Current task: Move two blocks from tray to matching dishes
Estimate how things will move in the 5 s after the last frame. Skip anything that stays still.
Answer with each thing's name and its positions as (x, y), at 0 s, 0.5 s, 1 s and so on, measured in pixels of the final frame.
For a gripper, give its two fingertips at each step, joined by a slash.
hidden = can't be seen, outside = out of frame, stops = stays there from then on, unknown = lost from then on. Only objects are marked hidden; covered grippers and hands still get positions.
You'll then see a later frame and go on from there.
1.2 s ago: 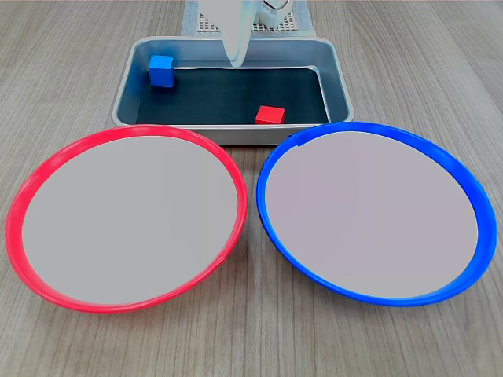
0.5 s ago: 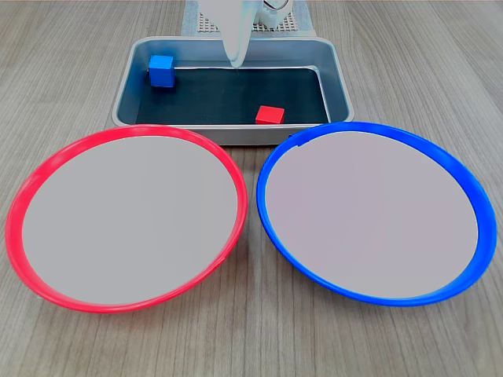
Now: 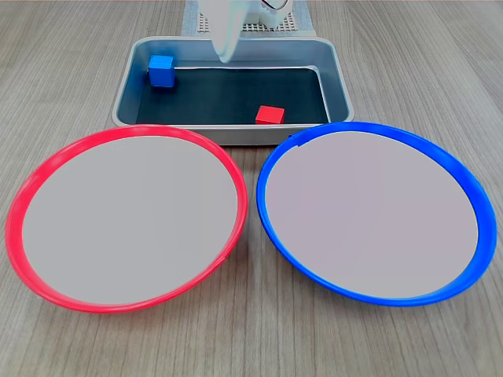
blue cube: (162, 71) (162, 71) (162, 71) (164, 73) (167, 75) (270, 116) (382, 220) (374, 237) stops
red cube: (270, 120) (270, 120) (270, 120) (270, 120) (270, 120) (270, 120) (270, 120) (270, 120) (263, 119) (246, 112) (191, 121)
white robot gripper: (222, 59)/(226, 62) (188, 51)/(189, 57) (155, 42)/(152, 53) (160, 55)/(159, 68) (166, 67)/(165, 83) (261, 106)/(278, 127) (340, 156)/(383, 174) (246, 89)/(289, 103) (233, 97)/(270, 106) (233, 114)/(259, 121) (189, 96)/(188, 115)

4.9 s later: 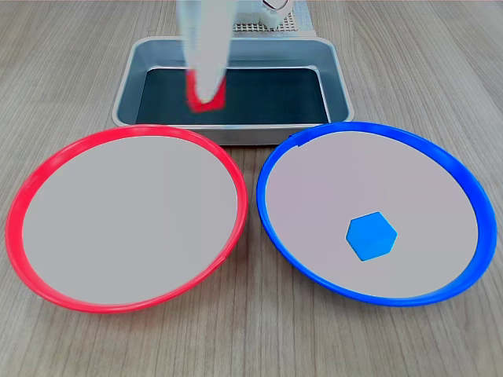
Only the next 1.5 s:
red cube: (206, 90) (131, 245) stops
white robot gripper: (204, 83)/(205, 101) (130, 149)/(122, 170) (183, 107)/(180, 118) (236, 65)/(239, 67)

